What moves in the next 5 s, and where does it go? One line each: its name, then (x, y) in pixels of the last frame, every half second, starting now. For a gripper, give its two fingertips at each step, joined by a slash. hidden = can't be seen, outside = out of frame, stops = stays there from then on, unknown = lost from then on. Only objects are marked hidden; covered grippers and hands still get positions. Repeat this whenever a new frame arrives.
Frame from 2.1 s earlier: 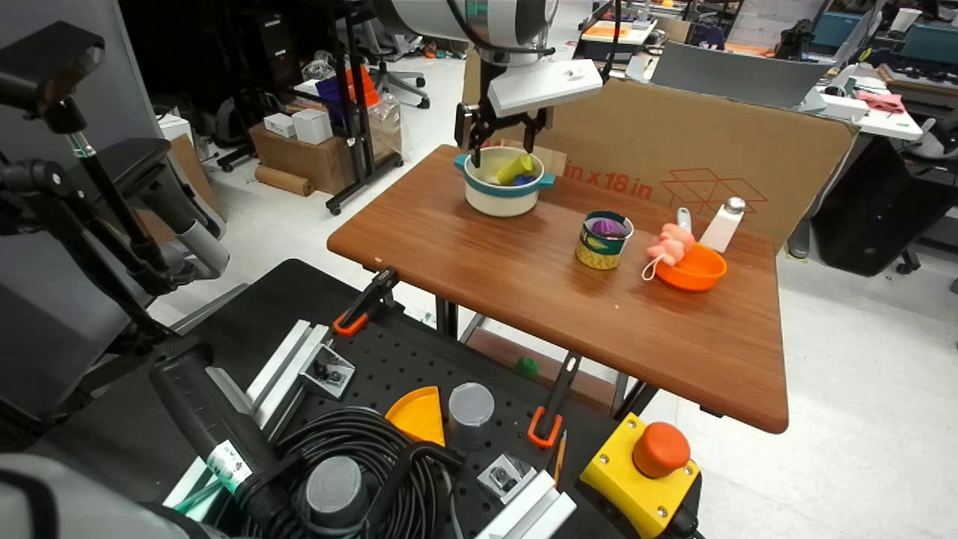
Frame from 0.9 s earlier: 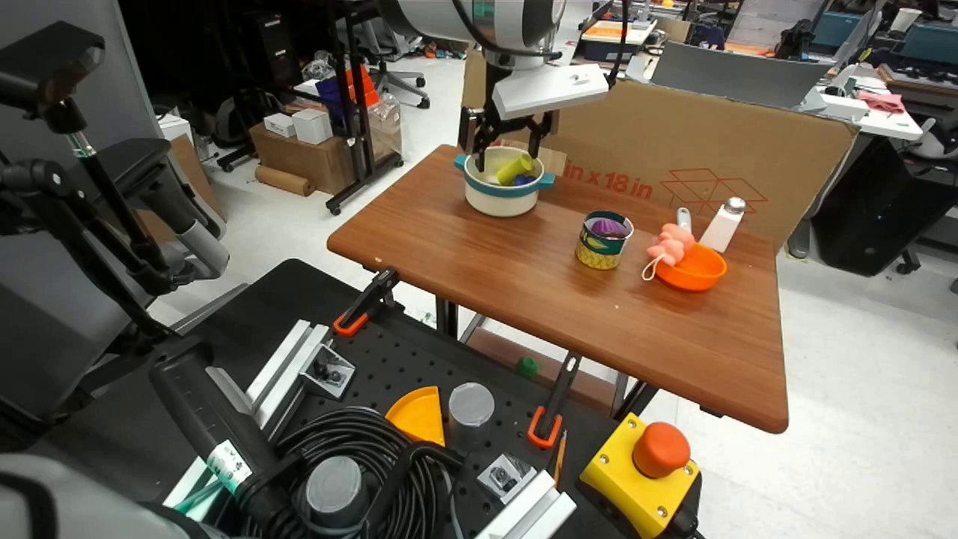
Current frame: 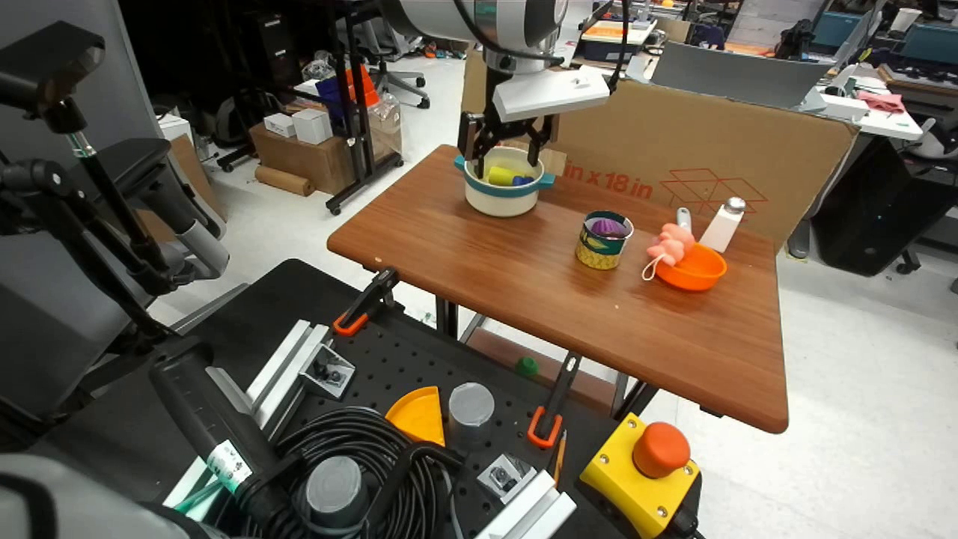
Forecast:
gripper: (530, 163)/(481, 174) (527, 176)/(478, 185) (532, 180)/(483, 188) (525, 181)/(496, 186) (511, 181)/(508, 182) (505, 177)/(502, 177) (498, 152)/(495, 153) (511, 151)/(488, 156) (522, 157)/(476, 168) stops

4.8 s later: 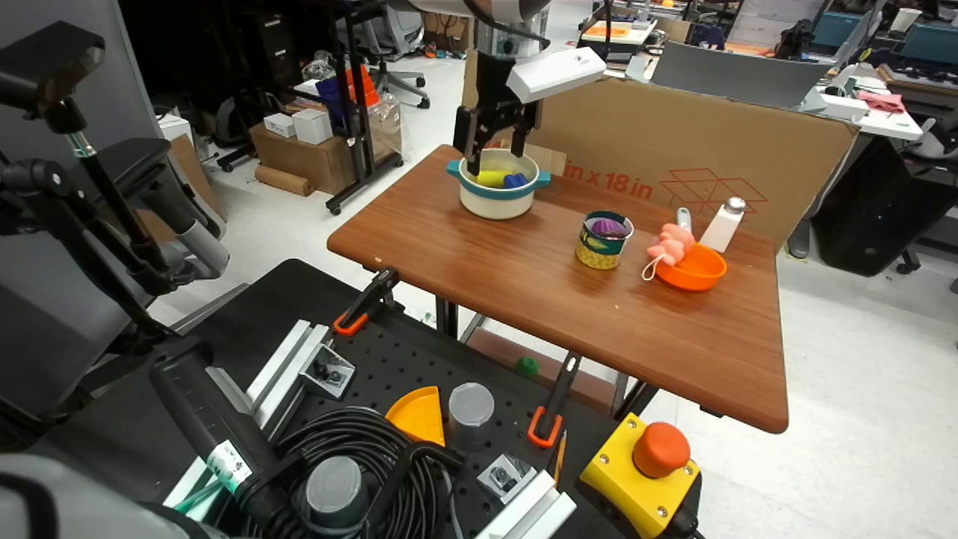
gripper: (515, 155)/(476, 172) (515, 158)/(477, 176) (514, 172)/(489, 185) (511, 176)/(507, 178) (508, 177)/(506, 178) (501, 161)/(499, 163) (501, 145)/(494, 150) (519, 132)/(489, 150) (540, 128)/(497, 152) (547, 139)/(498, 160) (523, 154)/(472, 169)

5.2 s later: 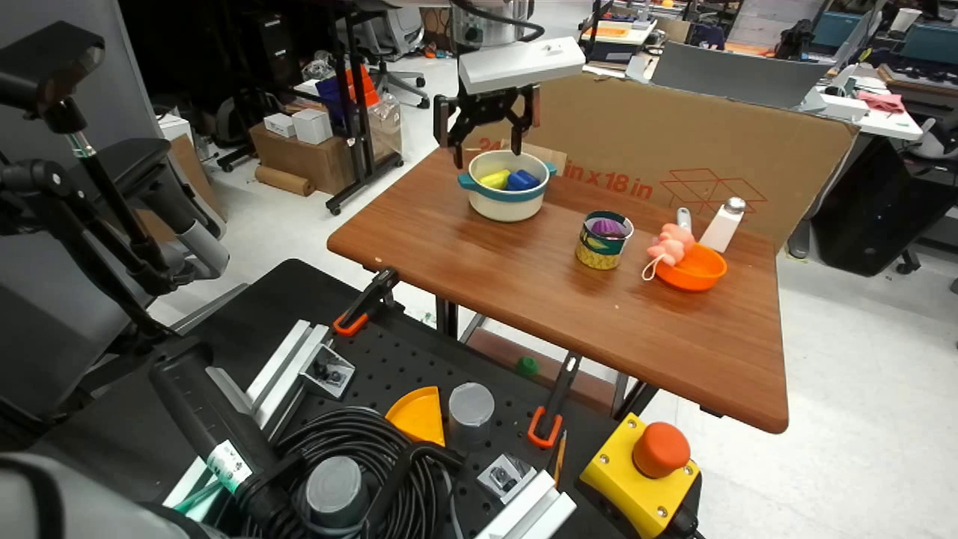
gripper: (514, 152)/(462, 165) (524, 146)/(470, 156) (532, 149)/(478, 158) (533, 157)/(479, 164) (537, 172)/(486, 177) (538, 177)/(488, 181) (530, 177)/(502, 180) (516, 176)/(513, 176) (510, 165)/(507, 165) (514, 146)/(502, 148) (526, 142)/(488, 149)

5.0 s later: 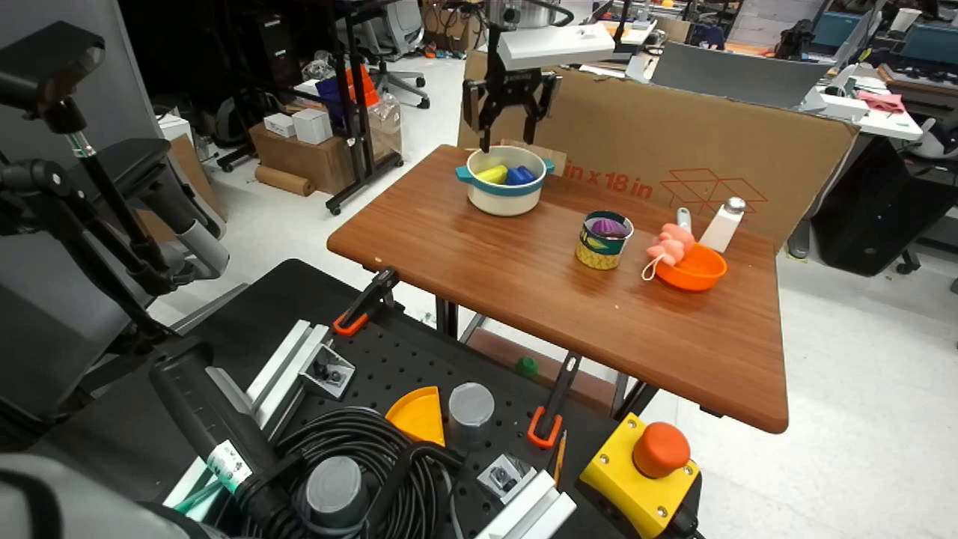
gripper: (526, 142)/(488, 149) (530, 140)/(482, 150) (529, 133)/(488, 143) (516, 132)/(502, 136) (508, 136)/(508, 137) (519, 133)/(495, 141) (529, 126)/(483, 141) (530, 123)/(483, 139) (557, 117)/(505, 132) (639, 138)/(577, 149) (651, 152)/(586, 159)

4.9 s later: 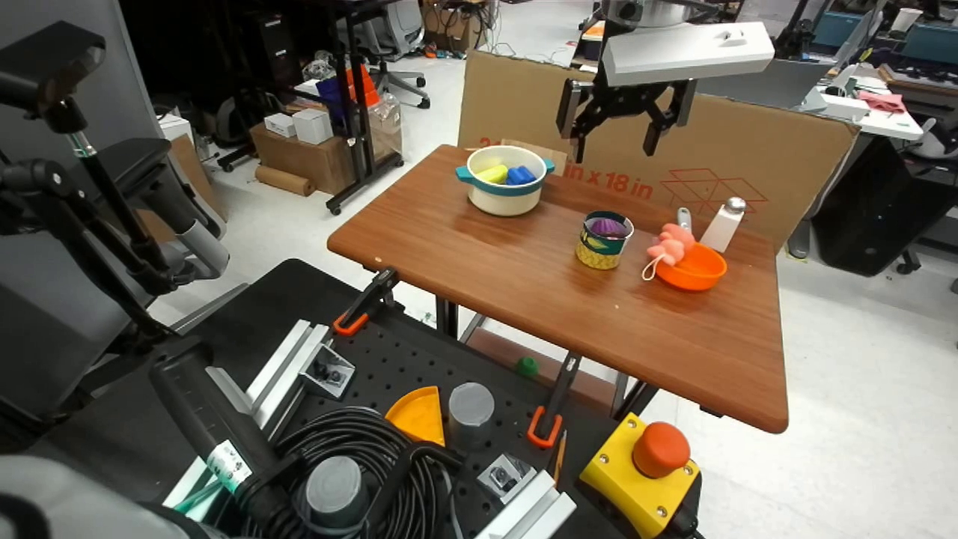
gripper: (645, 152)/(581, 160) (735, 138)/(658, 141) (811, 140)/(724, 135) (763, 151)/(690, 143) (763, 148)/(692, 140) (820, 156)/(739, 146) (790, 187)/(713, 173) (738, 195)/(669, 181) (794, 198)/(716, 182) (796, 208)/(718, 191) (810, 227)/(732, 207)

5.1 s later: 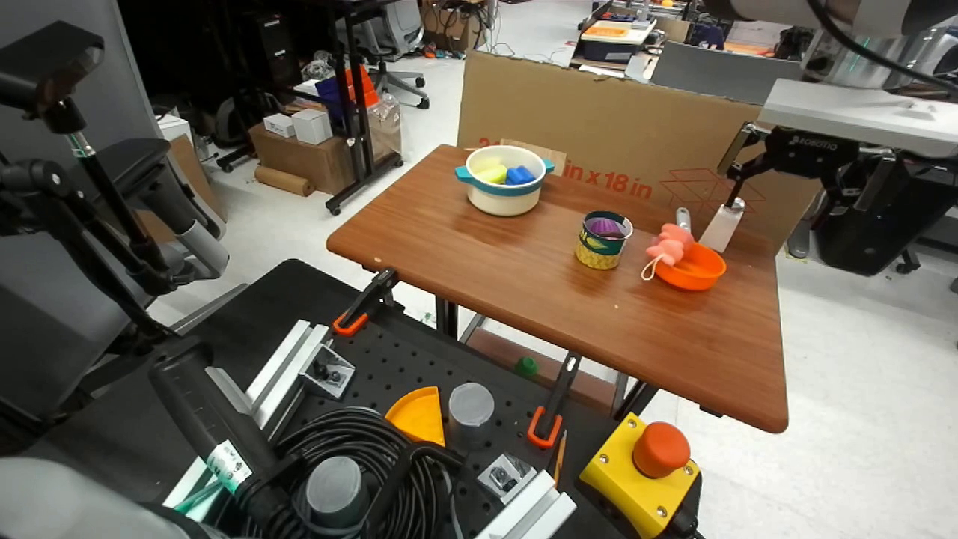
gripper: (810, 228)/(733, 207) (778, 220)/(708, 202) (761, 212)/(693, 197) (768, 215)/(700, 199) (783, 232)/(713, 214) (778, 239)/(708, 221) (778, 229)/(709, 210) (765, 219)/(700, 200) (761, 220)/(699, 202) (740, 222)/(711, 214) (736, 219)/(713, 213)

